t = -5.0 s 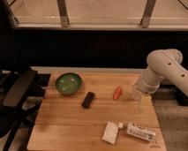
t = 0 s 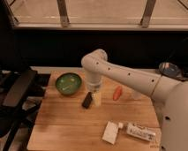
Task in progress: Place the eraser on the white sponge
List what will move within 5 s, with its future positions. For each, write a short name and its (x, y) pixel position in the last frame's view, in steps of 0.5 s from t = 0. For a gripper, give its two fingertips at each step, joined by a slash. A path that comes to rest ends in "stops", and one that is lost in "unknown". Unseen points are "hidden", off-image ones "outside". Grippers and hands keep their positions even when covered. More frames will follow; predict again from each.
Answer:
robot's right gripper: (97, 107)/(87, 91) (95, 108)/(85, 93) (95, 110)/(85, 95) (94, 109)/(85, 94) (95, 100)/(85, 87) (94, 103)/(84, 89) (93, 102)/(83, 89) (92, 103)/(83, 90) (92, 103)/(83, 91) (91, 103)/(82, 91) (90, 103)/(81, 91)

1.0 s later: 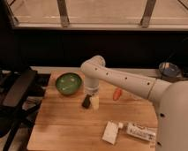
robot's right gripper: (95, 110)/(85, 95) (94, 109)/(85, 94) (95, 100)/(85, 87) (94, 103)/(84, 89) (93, 102)/(83, 89) (92, 103)/(83, 90) (92, 103)/(83, 91) (91, 103)/(82, 91) (90, 103)/(81, 91) stops

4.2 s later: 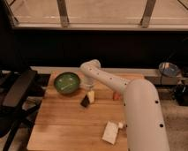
black eraser: (87, 100) (89, 100) (90, 100) (91, 100) (92, 101) (94, 101) (95, 101) (96, 102) (97, 102) (99, 102) (100, 103)
robot's right gripper: (90, 103)/(81, 91) (90, 103)/(81, 91) (89, 101)/(83, 93) (87, 98)/(84, 94) (89, 101)/(82, 92) (89, 95)/(87, 91) (90, 94)/(88, 90) (93, 92)/(90, 89) (98, 94)/(95, 90) (101, 99)/(98, 95) (104, 105)/(101, 100)

